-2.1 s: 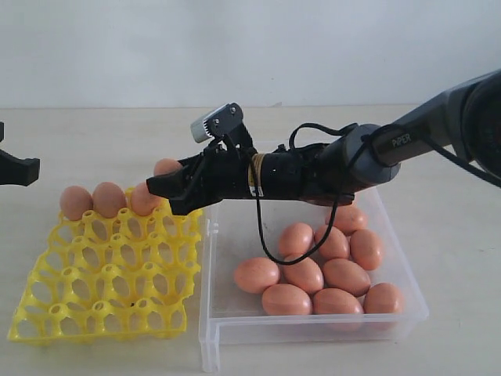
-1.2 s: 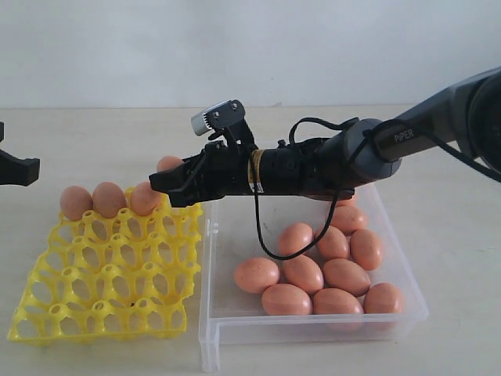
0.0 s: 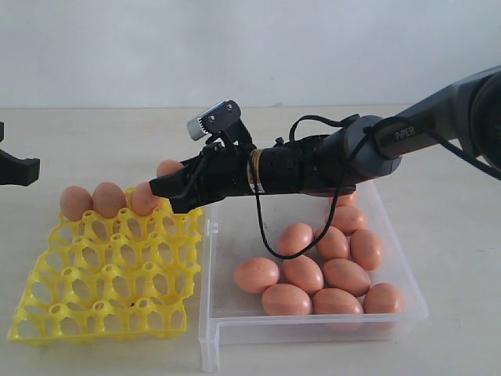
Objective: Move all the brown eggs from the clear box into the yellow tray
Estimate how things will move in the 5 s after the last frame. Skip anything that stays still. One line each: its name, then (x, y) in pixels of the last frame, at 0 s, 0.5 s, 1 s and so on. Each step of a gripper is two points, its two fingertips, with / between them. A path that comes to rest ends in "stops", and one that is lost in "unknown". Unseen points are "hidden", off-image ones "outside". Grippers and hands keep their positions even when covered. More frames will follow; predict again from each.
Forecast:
brown egg: (171, 174) (171, 176) (170, 179) (170, 179) (170, 179) (170, 178) (170, 179) (177, 197) stops
robot's left gripper: outside/(3, 130) outside/(3, 130) outside/(3, 130) outside/(3, 130) outside/(3, 130) outside/(3, 130) outside/(3, 130) outside/(3, 130) outside/(3, 130) (9, 137)/(13, 138) (23, 147)/(27, 148)
robot's right gripper: (153, 193)/(172, 179) (152, 197)/(170, 182) (152, 198)/(170, 183) (152, 200)/(170, 185) (152, 199)/(171, 185) (152, 199)/(170, 184) (152, 197)/(171, 183) (150, 196)/(174, 179) (153, 197)/(177, 178) (182, 116)/(182, 116) (384, 37)/(384, 37)

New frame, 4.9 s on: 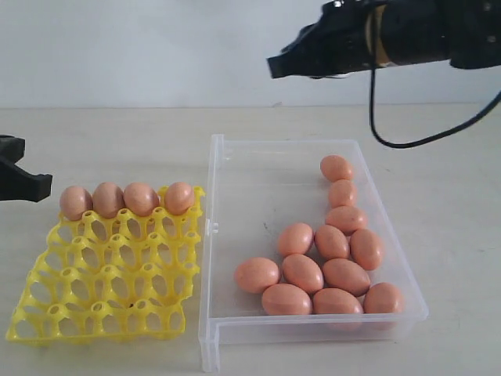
brown egg: (346, 219) (346, 219) (346, 219) (346, 219) (345, 219) (344, 218) (350, 219) hidden hidden (353, 211) (350, 212)
robot's left gripper: (21, 146)/(25, 147) (23, 147)/(27, 148) (31, 154)/(35, 155) (31, 154)/(35, 155) (32, 155)/(36, 156) (32, 155)/(36, 156) (33, 155)/(36, 156) (35, 157)/(38, 158) stops
robot's right gripper: (282, 55)/(282, 55) (423, 105)/(423, 105) (326, 193)/(349, 175) (333, 205)/(343, 178) (335, 231)/(340, 203) (336, 233)/(338, 205) (318, 235)/(318, 205) (331, 236)/(330, 206) (335, 237)/(333, 207) (332, 220)/(333, 190) (342, 230)/(345, 200)

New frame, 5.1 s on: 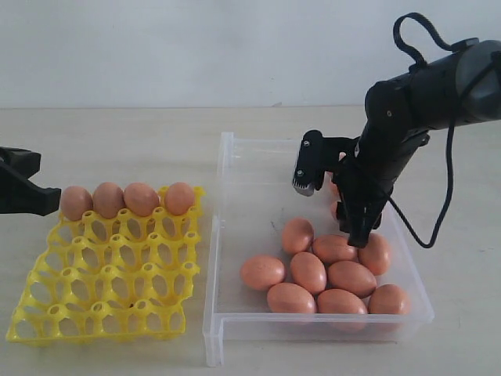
brown egg: (350, 212) (352, 212) hidden (171, 107) (73, 147) (63, 185) (71, 204) (68, 209) (66, 214) (64, 219) (61, 227)
robot's left gripper: (38, 160)/(41, 161) (38, 160)/(41, 161) (38, 160)/(41, 161) outside outside outside stops
robot's right gripper: (342, 230)/(345, 200) (338, 225)/(346, 201) (289, 111)/(312, 95) (141, 108)/(170, 88) (51, 170)/(80, 149) (44, 198)/(69, 179) (45, 216)/(70, 196) (30, 230)/(55, 207) (42, 229)/(67, 207) (40, 233)/(68, 207) (20, 190)/(53, 163)

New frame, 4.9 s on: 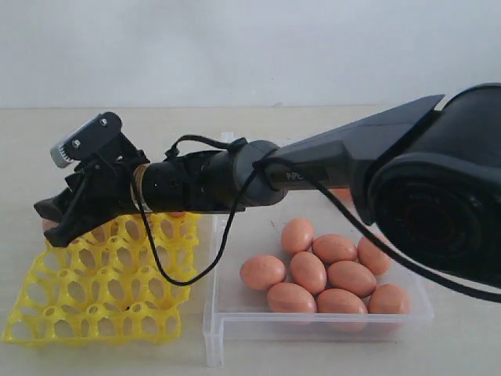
brown egg: (348, 186) (348, 186) (348, 186) (348, 186) (349, 186) (348, 187) (347, 188) (345, 189) hidden hidden (86, 170)
brown egg: hidden (343, 167) (343, 167) (343, 167) (343, 167) (342, 166) (341, 165) (339, 164) (337, 161) (330, 161) hidden
robot's right gripper: (30, 209)/(61, 183) outside (307, 19)/(307, 19) (397, 128)/(398, 128) (351, 162)/(351, 162) (328, 190)/(347, 169) (324, 203)/(341, 181) (324, 199)/(340, 182) (297, 130)/(319, 118) (133, 106)/(164, 88) (58, 196)/(86, 171)

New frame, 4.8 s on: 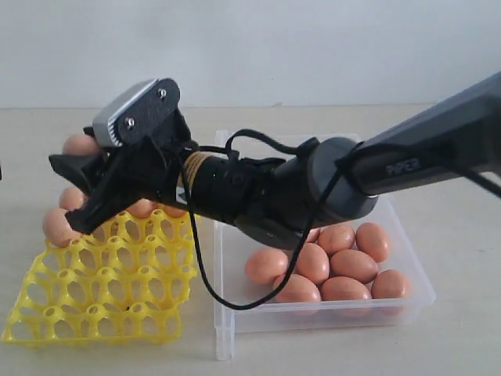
brown egg: (82, 153) (91, 195) (92, 206) (93, 216) (93, 222) (96, 224) (99, 227) stops
brown egg: hidden (333, 161) hidden hidden hidden hidden (345, 173) stops
robot's right gripper: (50, 158)/(82, 134) (60, 202)/(86, 180) (66, 216)/(89, 193) (60, 215)/(83, 191) (64, 232)/(87, 208) (62, 230)/(91, 202) (56, 166)/(90, 139) (184, 18)/(197, 8) (357, 94)/(357, 94) (334, 153)/(345, 148) (318, 171)/(342, 158)

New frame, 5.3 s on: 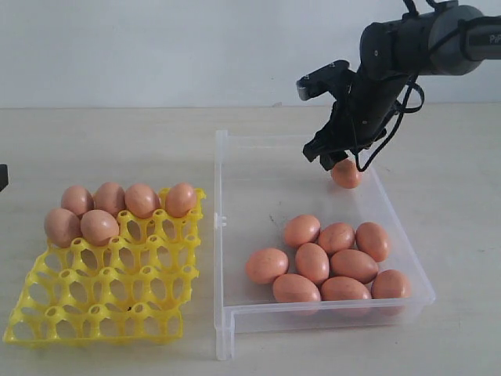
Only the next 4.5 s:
brown egg: (345, 173) (345, 180) (333, 166) (276, 114) (215, 144) (154, 174) (132, 199) (136, 204) (136, 208) (136, 212)
robot's right gripper: (321, 167)/(345, 153) (321, 187)/(344, 173) (318, 175)/(340, 164) (249, 99)/(275, 86) (149, 90)/(180, 73) (106, 195)/(126, 168) (104, 214)/(123, 189) (108, 216)/(127, 192) (110, 218)/(127, 193) (111, 226)/(129, 201)

